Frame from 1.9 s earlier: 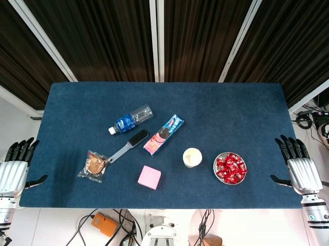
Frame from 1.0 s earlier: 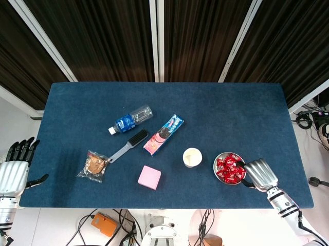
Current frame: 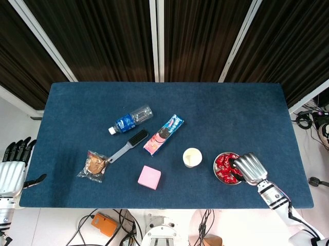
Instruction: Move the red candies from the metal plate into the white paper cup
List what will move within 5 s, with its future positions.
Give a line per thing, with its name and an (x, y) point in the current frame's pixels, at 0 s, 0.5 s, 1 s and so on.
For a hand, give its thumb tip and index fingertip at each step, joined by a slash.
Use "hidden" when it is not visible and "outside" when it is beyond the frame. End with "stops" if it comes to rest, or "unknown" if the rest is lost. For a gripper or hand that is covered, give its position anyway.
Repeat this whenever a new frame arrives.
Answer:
red wrapped candy: (235, 171) (210, 160) (193, 155) (191, 160) stops
red wrapped candy: (228, 162) (228, 162) (228, 162) (228, 162) (228, 162) (228, 163) (228, 164) (228, 164) (220, 158) (202, 154) (190, 160)
right robot hand: (231, 172)/(232, 167) (207, 162)/(206, 155) (193, 158)/(190, 152) (216, 163)/(209, 149) (228, 169)/(222, 154) (232, 172)/(225, 157) (231, 171)/(225, 159) (230, 169)/(226, 160) (222, 162)/(220, 155) (204, 157)/(201, 150) (195, 160)/(187, 147)

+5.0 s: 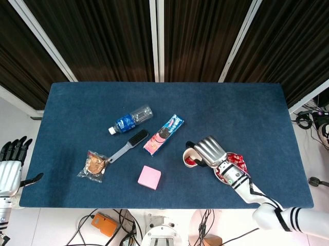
red wrapped candy: hidden hidden (220, 161) (220, 162) (220, 162) (213, 157) (196, 156) (189, 156) stops
right robot hand: (195, 160)/(187, 146) (216, 163)/(210, 151) (225, 164)/(221, 155) (223, 165)/(218, 155) (223, 165)/(219, 157) (214, 160)/(212, 153) (198, 159)/(193, 152) (210, 167)/(204, 156) (225, 174)/(220, 162) (224, 173)/(219, 162) (223, 170)/(220, 161)

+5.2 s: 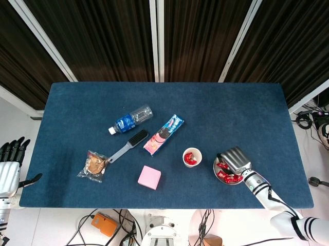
red wrapped candy: (223, 166) (211, 158) (195, 157) stops
red wrapped candy: (222, 174) (222, 174) (222, 174) (222, 174) (222, 174) (222, 174) (223, 173) (213, 166) (196, 155) (191, 156) (191, 158)
right robot hand: (223, 169)/(221, 161) (211, 161)/(210, 154) (195, 160)/(191, 152) (201, 162)/(194, 150) (223, 172)/(218, 158) (227, 180)/(222, 167) (222, 177)/(220, 168) (211, 168)/(210, 162) (194, 158)/(192, 152) (192, 159)/(187, 150) (200, 157)/(194, 145)

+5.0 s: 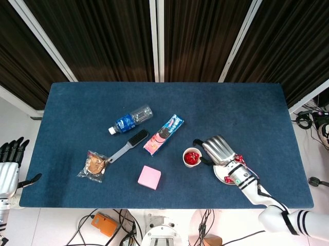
red wrapped candy: hidden (230, 158) (230, 159) (228, 159) (221, 156) (201, 154) (194, 156) stops
right robot hand: (200, 157)/(194, 145) (234, 161)/(230, 149) (234, 165)/(229, 153) (229, 164)/(226, 154) (219, 160)/(218, 152) (200, 159)/(197, 150) (204, 157)/(199, 146) (231, 160)/(226, 146) (241, 163)/(238, 150) (237, 164)/(234, 152) (234, 164)/(231, 153)

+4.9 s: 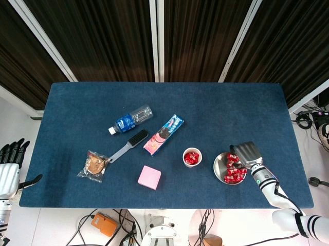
red wrapped candy: (233, 158) (230, 158) (229, 156) (209, 151) (193, 152) stops
red wrapped candy: (230, 164) (227, 163) (227, 161) (207, 158) (192, 159) stops
red wrapped candy: (232, 172) (232, 172) (232, 172) (232, 172) hidden hidden (232, 172) (232, 172) (232, 172) (231, 170) (219, 161)
right robot hand: (234, 165)/(232, 153) (231, 163)/(229, 154) (230, 160)/(229, 152) (211, 156)/(208, 147) (196, 156)/(191, 148) (199, 156)/(194, 147) (211, 157)/(205, 146) (239, 174)/(235, 162) (234, 175)/(231, 165) (231, 173)/(230, 165) (219, 164)/(218, 158)

